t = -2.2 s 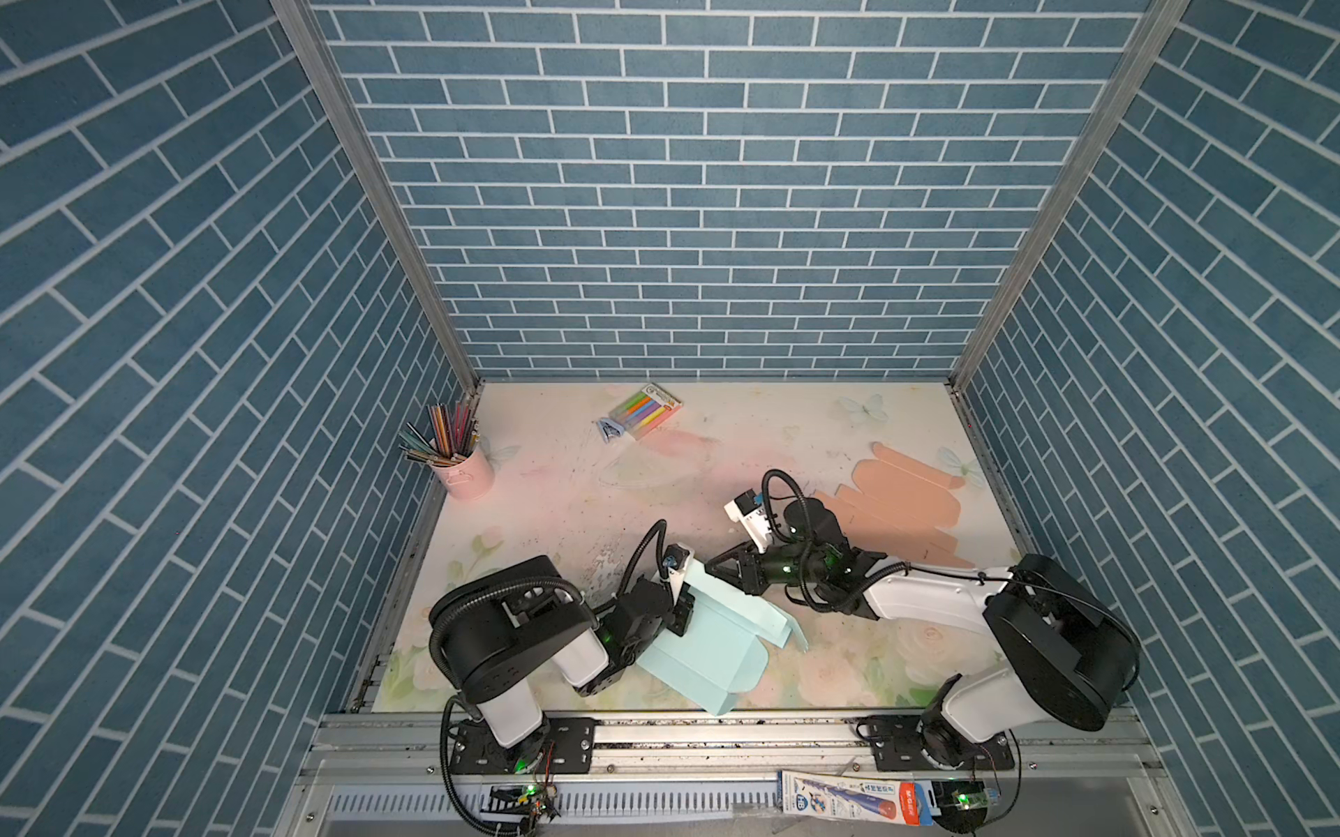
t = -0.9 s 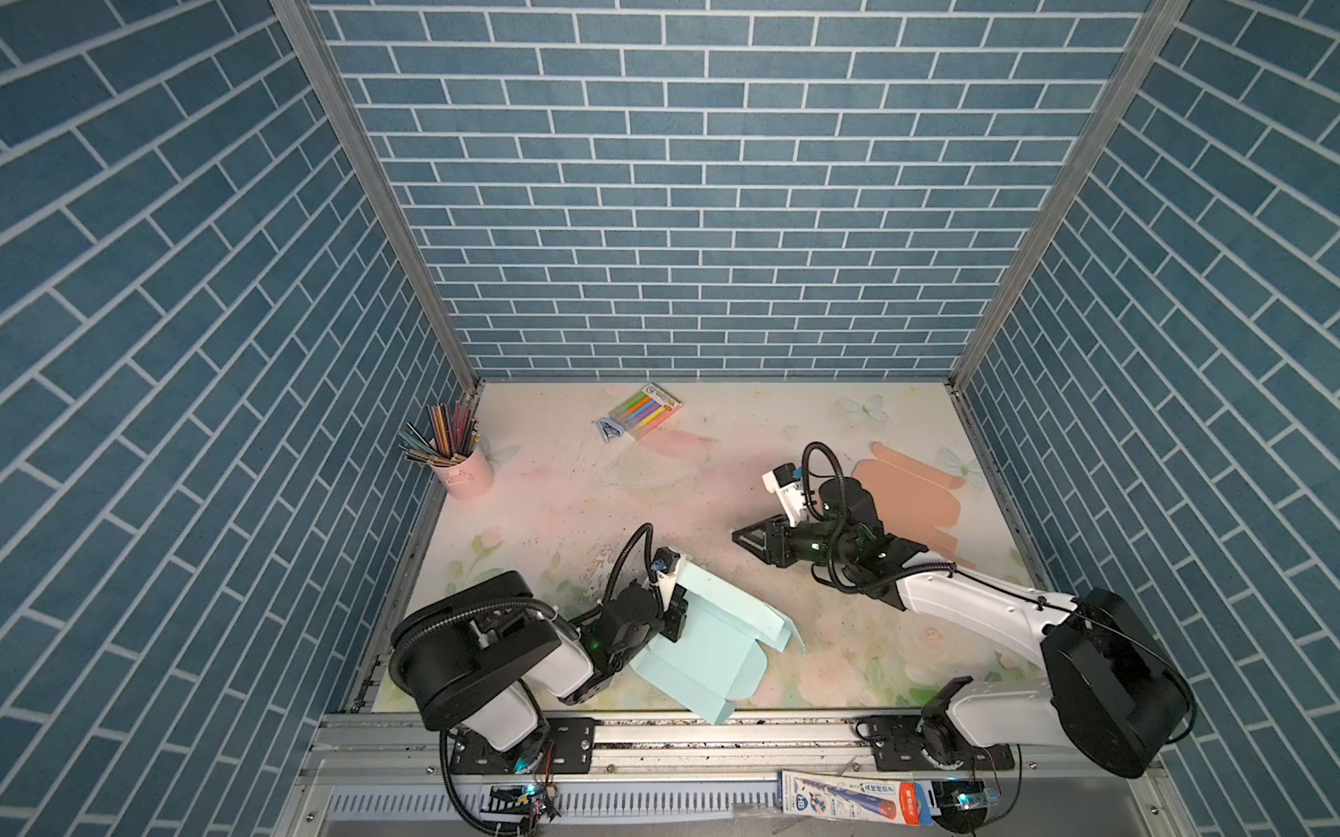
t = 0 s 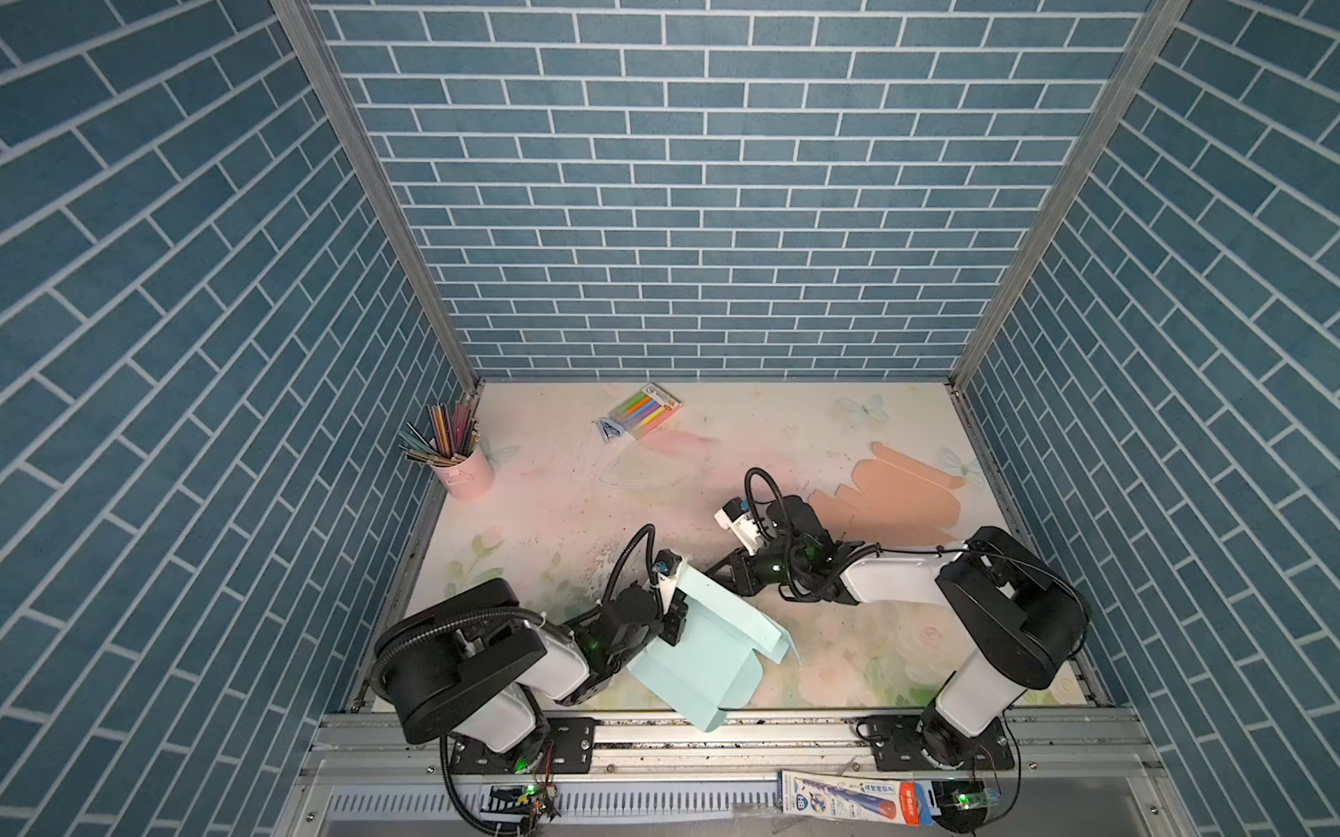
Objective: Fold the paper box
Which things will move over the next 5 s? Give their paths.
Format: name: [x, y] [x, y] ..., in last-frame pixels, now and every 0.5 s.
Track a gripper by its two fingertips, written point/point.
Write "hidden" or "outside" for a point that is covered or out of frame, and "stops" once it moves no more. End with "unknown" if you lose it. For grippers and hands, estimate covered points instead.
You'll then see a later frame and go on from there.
light blue paper box: [708, 644] [708, 651] [707, 653] [706, 655] [705, 653] [702, 653] [700, 653] [699, 651] [694, 621] [687, 590] [685, 590]
robot's left gripper: [688, 583]/[690, 585] [688, 589]/[691, 591] [682, 586]/[692, 592] [681, 581]/[688, 585] [678, 582]/[687, 588] [674, 579]/[682, 584] [674, 580]/[677, 582] [674, 580]/[676, 581] [654, 568]/[657, 569] [639, 536]/[642, 536] [638, 538]/[641, 538]
robot's right gripper: [703, 579]/[707, 576] [705, 585]/[709, 582] [709, 590]/[713, 587] [711, 591]/[715, 588] [711, 588]/[714, 585] [711, 588]/[715, 585] [704, 583]/[707, 580] [704, 577]/[707, 574] [750, 517]/[755, 513] [741, 535]/[744, 532] [732, 534]/[734, 532]

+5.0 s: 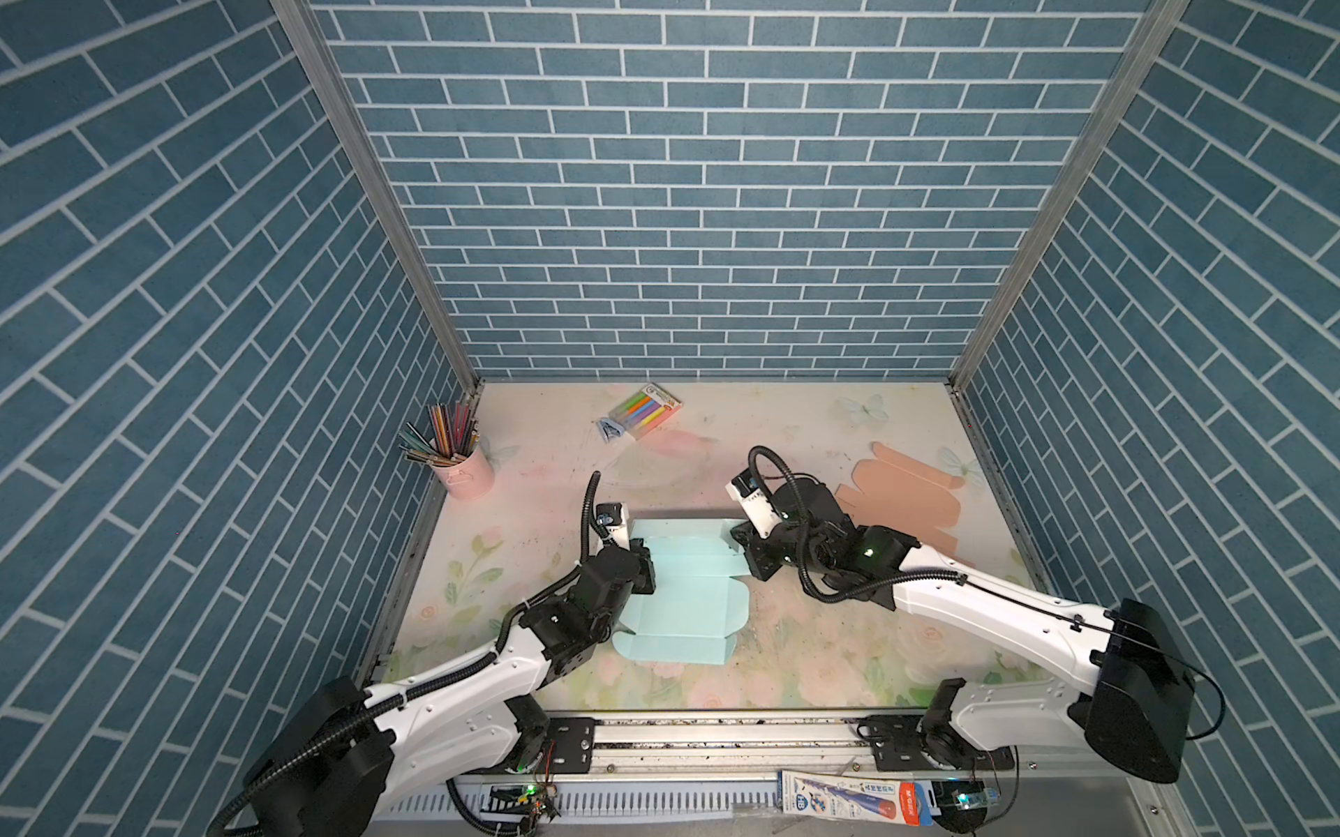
light blue paper box: [685, 590] [689, 586] [673, 565] [665, 554] [669, 557] [665, 557] [661, 561] [667, 575] stops
robot's left gripper: [638, 538]/[641, 538] [644, 532]/[647, 532] [607, 514]/[610, 514] [618, 517]/[620, 517] [625, 518]/[627, 517] [624, 517]/[626, 517] [617, 526]/[619, 525] [628, 531]/[630, 531] stops
robot's right gripper: [732, 534]/[734, 532] [723, 533]/[726, 530] [752, 544]/[756, 538] [744, 537]/[745, 534] [724, 528]/[725, 525] [714, 529]/[715, 525] [772, 511]/[780, 498] [732, 535]/[738, 521] [720, 549]/[725, 535] [705, 543]/[712, 530] [699, 537]/[708, 524]

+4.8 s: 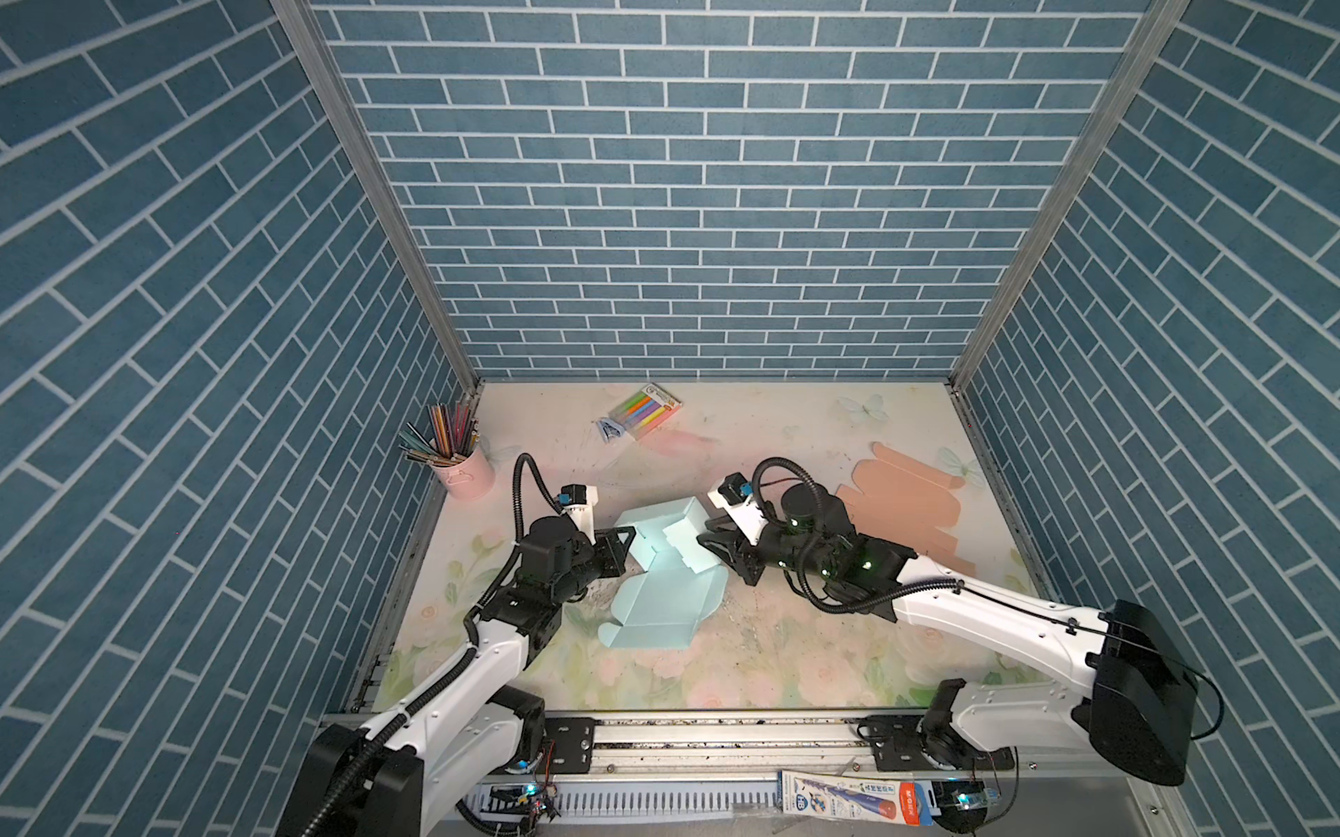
light blue paper box: [670, 571] [674, 571] [685, 573] [695, 573] [701, 569] [708, 567] [710, 570] [712, 573] [714, 575] [709, 608] [707, 622]
robot's left gripper: [633, 531]/[635, 531] [631, 535]/[634, 534] [640, 535]/[643, 535] [650, 538]/[653, 538] [656, 539]/[659, 539] [664, 538]/[667, 537] [665, 537]/[668, 536] [670, 531]/[672, 530] [673, 524]/[676, 524] [686, 541]/[689, 542] [693, 565]/[696, 566]
robot's right gripper: [699, 539]/[707, 526] [699, 535]/[711, 522] [713, 529]/[725, 519] [727, 517]/[734, 510] [735, 508]/[739, 505] [743, 506]/[748, 503] [745, 505]/[749, 503] [735, 520]/[759, 506] [716, 536]/[749, 507] [721, 505]/[740, 487] [701, 554]/[715, 547]

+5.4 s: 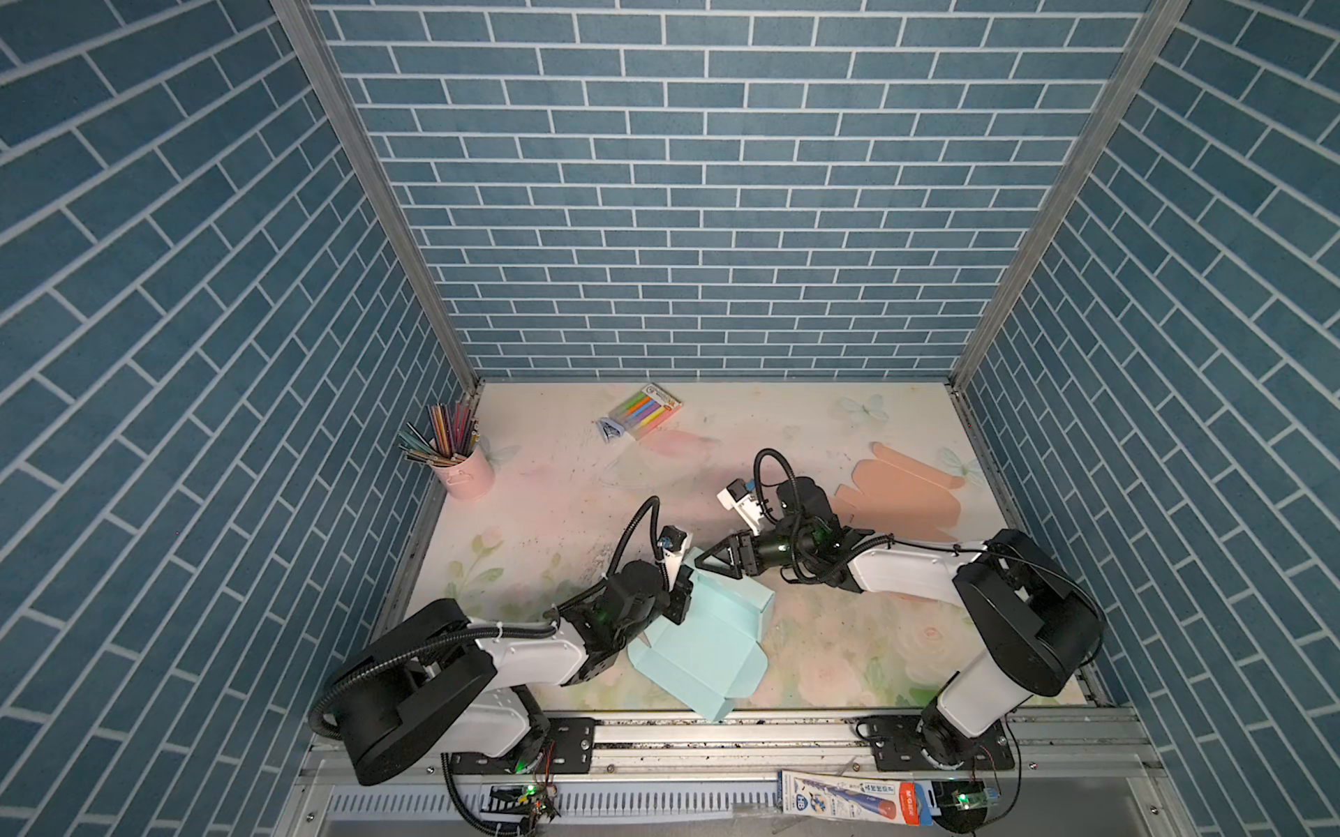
light blue paper box: [706, 634] [701, 632] [688, 636] [679, 638] [678, 638] [681, 637] [695, 618] [706, 610] stops
robot's left gripper: [691, 563]/[694, 565] [688, 561]/[691, 562] [682, 559]/[691, 564] [665, 572]/[682, 580] [654, 577]/[677, 586] [652, 589]/[680, 596] [632, 575]/[664, 576] [617, 592]/[648, 585] [647, 614]/[671, 605] [660, 604]/[668, 599] [652, 599]/[652, 598]
robot's right gripper: [695, 564]/[706, 559] [693, 564]/[703, 560] [694, 577]/[707, 572] [697, 587]/[716, 578] [686, 581]/[714, 563] [688, 593]/[718, 573] [711, 581]/[735, 570] [725, 573]/[746, 567] stops

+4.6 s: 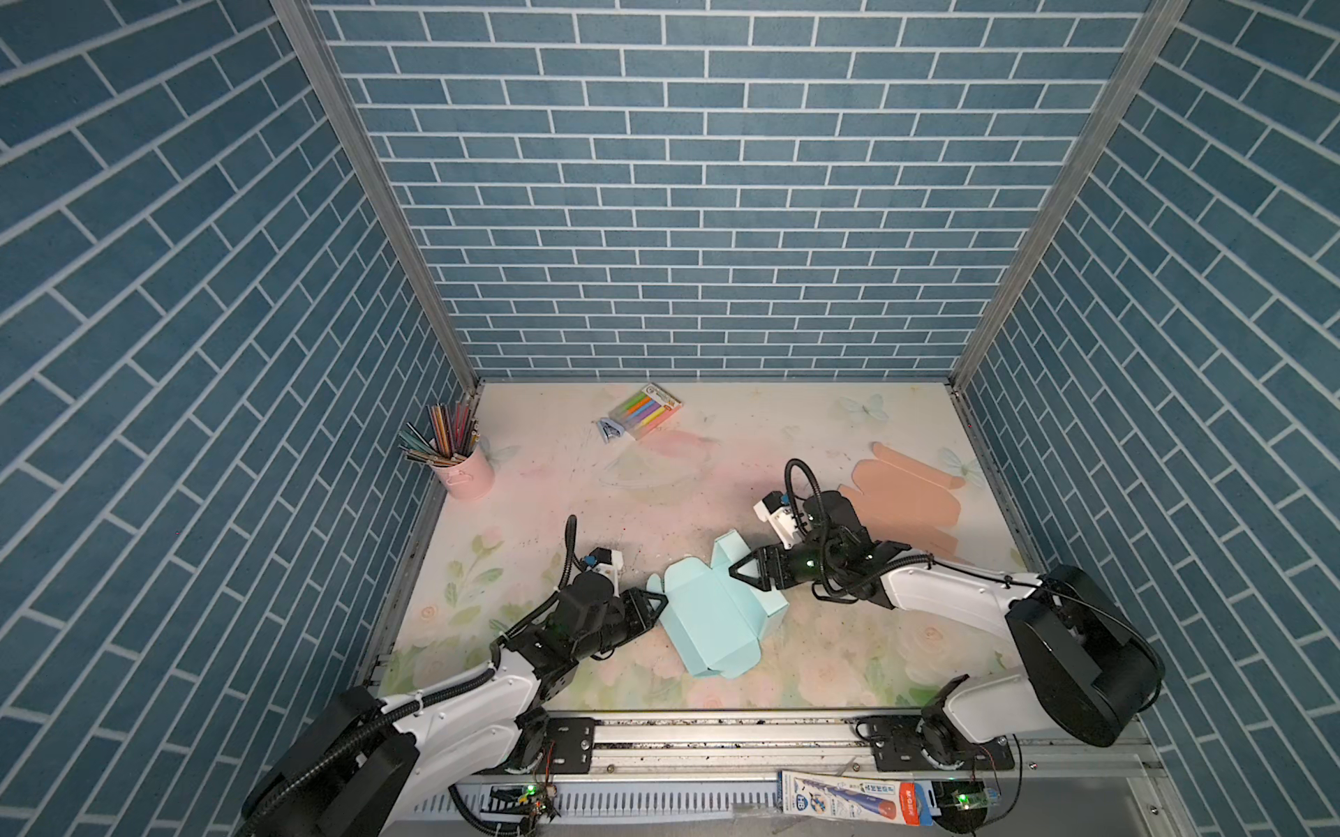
light blue paper box: [716, 607] [708, 599] [697, 579] [697, 573] [698, 567] [699, 562] [709, 579] [706, 578] [702, 580] [696, 579] [717, 573]
robot's left gripper: [660, 604]/[666, 600] [650, 599]/[650, 598] [642, 562]/[642, 561] [646, 534]/[647, 534] [657, 523]/[658, 523] [682, 513]/[683, 513] [694, 531]/[695, 531] [695, 531]/[696, 532] [692, 529]/[693, 530] [651, 524]/[686, 544] [632, 541]/[669, 550]
robot's right gripper: [730, 572]/[750, 567] [732, 571]/[752, 565] [758, 559]/[781, 542] [765, 544]/[794, 528] [763, 537]/[792, 512] [736, 529]/[750, 485] [721, 532]/[726, 489] [717, 535]/[718, 514] [717, 532]/[717, 528] [732, 541]/[732, 539] [755, 531]/[756, 530]

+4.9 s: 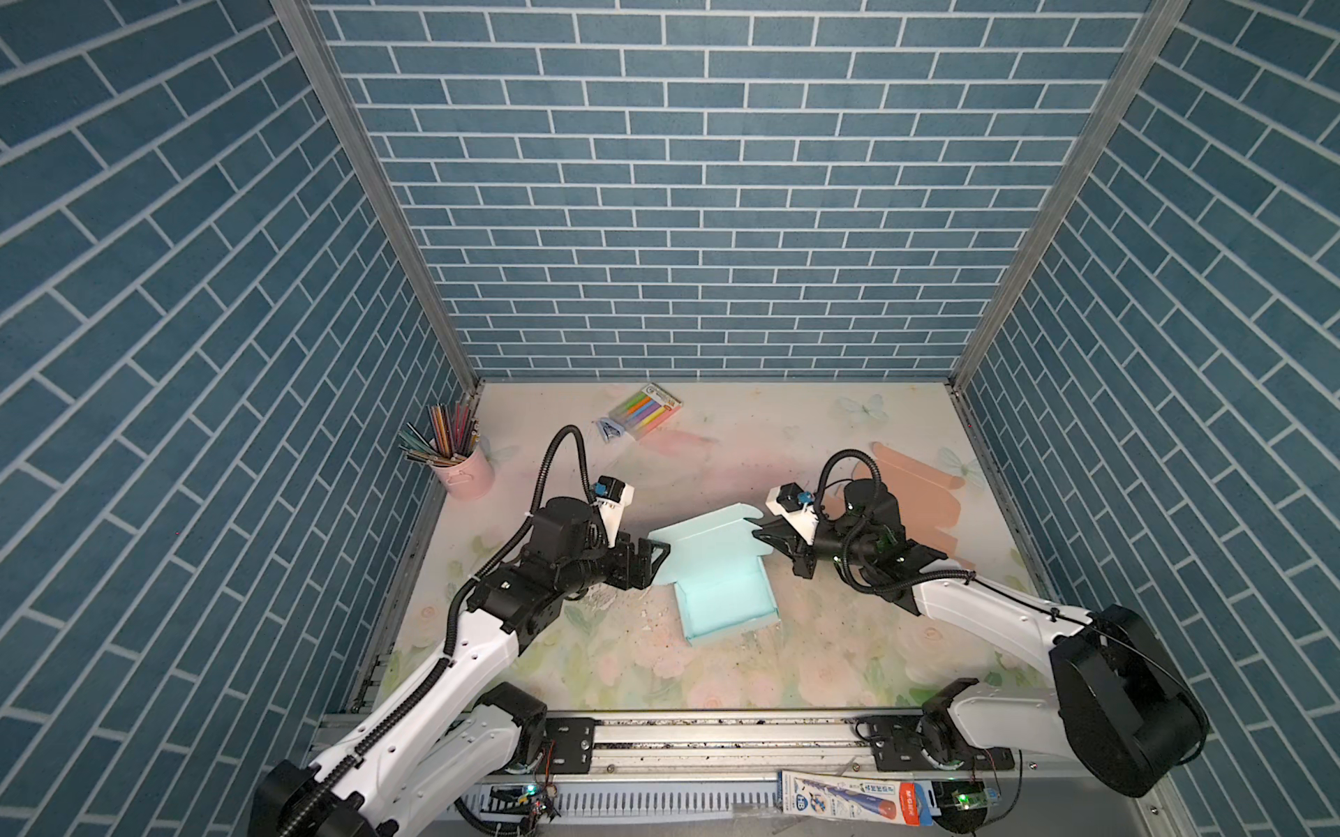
robot's left gripper: [631, 537]/[669, 548] [648, 546]/[680, 554] [665, 556]/[678, 560] [669, 565]/[671, 566] [674, 567]/[674, 568] [670, 558]/[671, 558] [663, 535]/[664, 535] [669, 531]/[670, 531] [680, 535]/[680, 535] stops
robot's right gripper: [754, 533]/[754, 532] [760, 528]/[761, 526] [760, 529]/[761, 527] [761, 529]/[763, 526] [760, 534]/[763, 530] [756, 522]/[757, 521] [734, 530]/[740, 522] [737, 524]/[748, 515] [754, 526]/[766, 518] [770, 530]/[780, 523] [773, 535]/[782, 529]

